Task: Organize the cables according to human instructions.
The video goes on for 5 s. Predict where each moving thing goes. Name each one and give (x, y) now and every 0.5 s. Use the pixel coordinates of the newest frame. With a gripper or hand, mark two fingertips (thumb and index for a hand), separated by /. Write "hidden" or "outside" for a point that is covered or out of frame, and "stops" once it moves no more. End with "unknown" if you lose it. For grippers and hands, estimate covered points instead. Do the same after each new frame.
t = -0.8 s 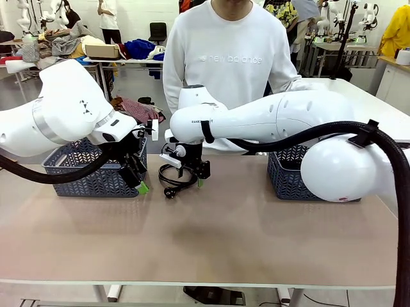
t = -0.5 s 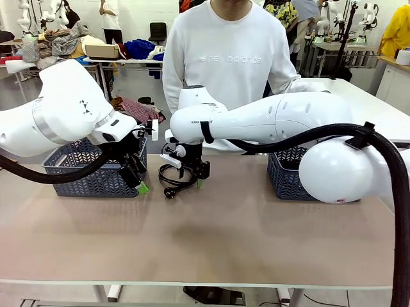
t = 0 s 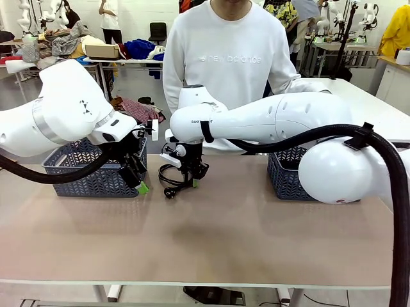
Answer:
coiled black power cable: (176, 179) (176, 179) (176, 179) (176, 176) (182, 163) (202, 151) (225, 146) (249, 142) (273, 138) (295, 137) (312, 139)
hand on the right: outside outside outside outside outside (290, 121)/(292, 126) (259, 145)/(261, 151) outside outside outside outside
robot's right gripper: (187, 183)/(194, 186) (189, 184)/(192, 185) (189, 183)/(192, 185) (187, 177)/(190, 178) (195, 163)/(198, 165) (214, 152)/(217, 153) (238, 146)/(240, 148) (261, 135)/(263, 137) (281, 135)/(283, 137) (304, 137)/(306, 140) (319, 143)/(320, 145)

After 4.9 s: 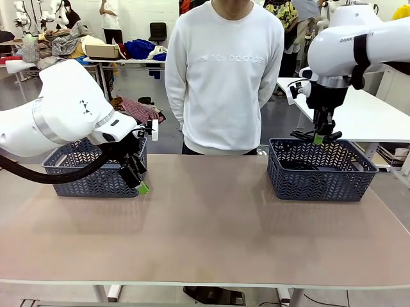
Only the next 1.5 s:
coiled black power cable: (311, 138) (312, 145) (313, 153) (314, 163)
robot's right gripper: (316, 141)/(317, 144) (327, 148)/(327, 150) (320, 154)/(320, 156) (316, 149)/(316, 159)

